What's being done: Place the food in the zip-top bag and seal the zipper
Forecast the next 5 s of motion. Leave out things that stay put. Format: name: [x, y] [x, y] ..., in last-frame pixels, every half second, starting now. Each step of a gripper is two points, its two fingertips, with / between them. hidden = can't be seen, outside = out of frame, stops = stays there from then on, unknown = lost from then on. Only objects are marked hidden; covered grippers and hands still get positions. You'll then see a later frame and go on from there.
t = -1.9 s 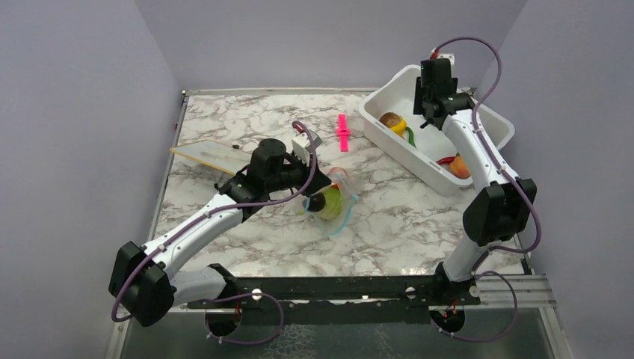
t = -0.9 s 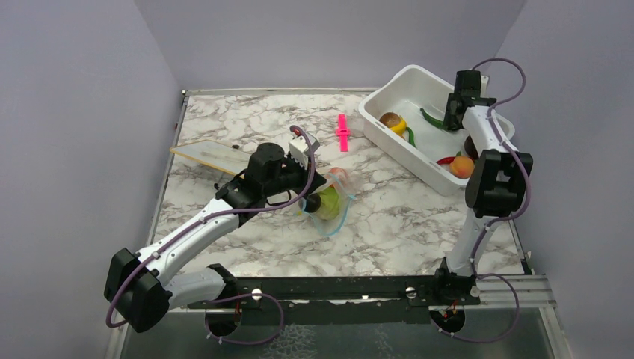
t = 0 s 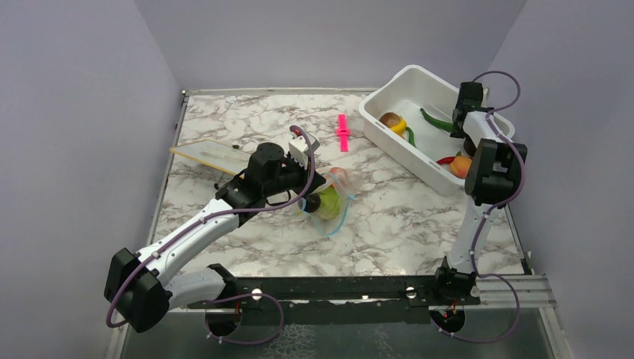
dark red fruit: [474, 147] [472, 147] [461, 144] [457, 141] [454, 137] [451, 137] [451, 135] [449, 129] [440, 118] [414, 123] [378, 150]
robot's left gripper: [326, 179]/[326, 179] [325, 179]/[325, 179] [325, 179]/[325, 179] [325, 179]/[325, 179] [325, 179]/[325, 179] [325, 179]/[325, 179] [325, 179]/[325, 179] [325, 179]/[325, 179] [325, 179]/[325, 179] [325, 178]/[325, 178] [330, 166]/[330, 166]
robot's right gripper: [464, 137]/[483, 138] [465, 137]/[481, 138] [457, 134]/[470, 136] [450, 130]/[463, 132] [440, 130]/[464, 133] [443, 135]/[462, 137] [442, 137]/[461, 139] [441, 125]/[462, 129] [432, 112]/[454, 115] [402, 121]/[424, 122] [373, 154]/[389, 150]

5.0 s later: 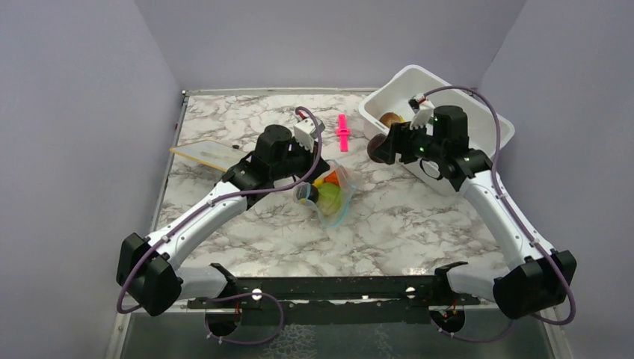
clear zip-top bag with food: [326, 194] [324, 193] [324, 189] [327, 186] [331, 183] [332, 183] [332, 183] [333, 184] [331, 185] [330, 185] [328, 192]
dark red fruit: [379, 149] [360, 173] [348, 182] [342, 185] [341, 176] [342, 176] [343, 183] [344, 190] [340, 194] [337, 194] [333, 201]
robot's left gripper: [330, 166]/[330, 166] [330, 164]/[330, 164] [331, 161]/[331, 161] [334, 159]/[334, 159] [339, 156]/[339, 156] [339, 157]/[339, 157] [339, 158]/[339, 158] [338, 158]/[338, 158] [336, 155]/[336, 155] [335, 154]/[335, 154] [331, 165]/[331, 165]
robot's right gripper: [374, 152]/[391, 148] [355, 181]/[365, 174] [344, 191]/[352, 181] [339, 190]/[351, 183] [338, 178]/[353, 175] [338, 179]/[354, 176] [337, 179]/[357, 174] [342, 175]/[353, 172] [356, 172]/[367, 169] [352, 178]/[361, 176] [364, 131]/[377, 128]

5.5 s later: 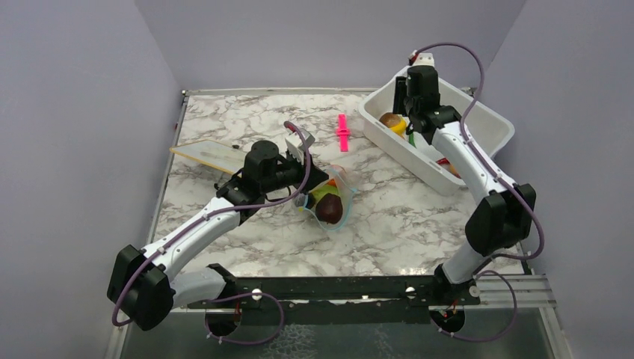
robot's right gripper: [400, 102]/[415, 102] [415, 111]/[425, 117] [429, 106]/[436, 118] [430, 116]/[434, 129] [433, 122]/[435, 130] [437, 132]/[438, 133] [431, 112]/[437, 116] [426, 111]/[444, 111] [421, 113]/[441, 109] [420, 120]/[435, 115] [424, 120]/[430, 118]

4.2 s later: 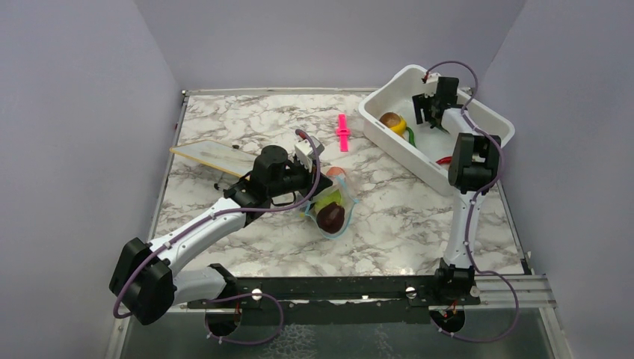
clear zip-top bag with food: [330, 203] [330, 203] [330, 203] [330, 203] [330, 201] [338, 193] [340, 188] stops
dark red fruit: [331, 218] [331, 218] [331, 218] [331, 218] [332, 216] [343, 208] [349, 202] [351, 199] [352, 199] stops
long green cucumber: [436, 121] [436, 121] [437, 123] [440, 127] [436, 123] [424, 127] [403, 139] [372, 158] [349, 174] [337, 180] [338, 178]
robot's left gripper: [333, 182]/[333, 182] [333, 182]/[333, 182] [333, 182]/[333, 182] [333, 182]/[333, 182] [333, 182]/[333, 182] [344, 160]/[344, 160] [349, 156]/[349, 156] stops
robot's right gripper: [419, 118]/[438, 113] [420, 120]/[433, 116] [425, 120]/[427, 119] [425, 115]/[427, 114] [425, 103]/[427, 103] [414, 108]/[416, 108] [398, 125]/[399, 124] [359, 152]/[360, 150] [340, 174]/[340, 171] [330, 176]/[330, 173] [332, 175]/[332, 172]

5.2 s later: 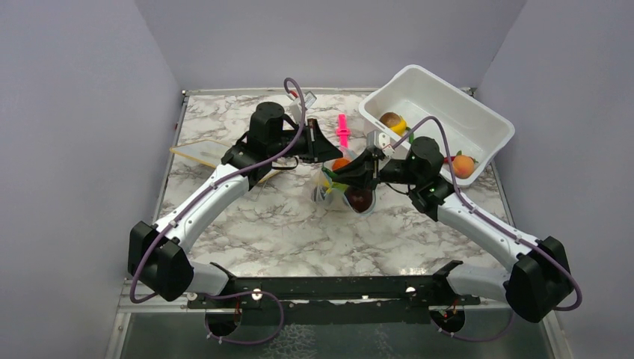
clear zip-top bag with food: [342, 183] [339, 182] [337, 181] [330, 185] [326, 186] [330, 187] [330, 187] [330, 187] [323, 194] [324, 200] [324, 201]
dark red fruit: [359, 197] [357, 195] [355, 191] [345, 200] [340, 202] [340, 205] [344, 204] [345, 203] [328, 211] [328, 217] [328, 217]
long green cucumber: [339, 178] [339, 177] [338, 174] [335, 175] [334, 177] [338, 183] [338, 182] [339, 181] [328, 183] [325, 188] [325, 188]
robot's left gripper: [342, 152]/[342, 152] [338, 153]/[338, 153] [337, 155]/[337, 155] [336, 152]/[336, 152] [336, 154]/[336, 154] [337, 156]/[337, 156] [337, 157]/[337, 157] [335, 158]/[335, 158] [329, 166]/[329, 166] [329, 178]/[329, 178] [327, 177]/[327, 177]
robot's right gripper: [333, 175]/[333, 172] [334, 174]/[335, 171] [333, 173]/[335, 165] [333, 175]/[334, 171] [330, 179]/[331, 174] [331, 182]/[331, 176] [332, 187]/[332, 174] [335, 185]/[335, 171] [342, 154]/[348, 140] [355, 112]/[372, 106] [398, 103]/[420, 99]

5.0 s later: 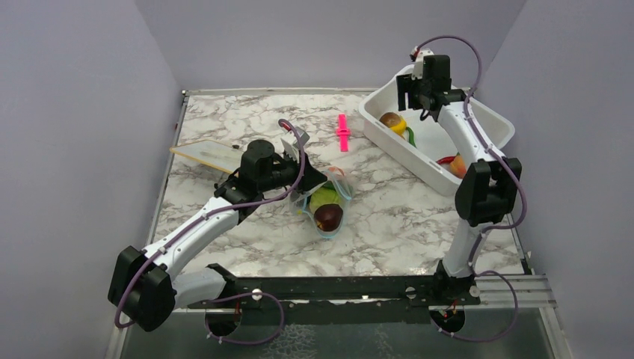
orange peach: [462, 167] [462, 167] [462, 167] [462, 167] [462, 167] [462, 167] [462, 167] [455, 153] [453, 141] [452, 132] [444, 132]
robot's left gripper: [327, 177]/[327, 177] [325, 174]/[325, 174] [329, 167]/[329, 167] [326, 171]/[326, 171] [329, 168]/[329, 168] [329, 168]/[329, 168] [326, 169]/[326, 169] [327, 166]/[327, 166] [327, 163]/[327, 163] [322, 173]/[322, 173] [323, 175]/[323, 175]
robot's right gripper: [398, 103]/[420, 99] [400, 116]/[420, 114] [420, 118]/[441, 122] [440, 120]/[461, 129] [453, 133]/[472, 146] [451, 155]/[468, 168] [458, 159]/[469, 167] [452, 149]/[464, 158] [454, 132]/[467, 142] [452, 129]/[465, 139] [446, 128]/[460, 135]

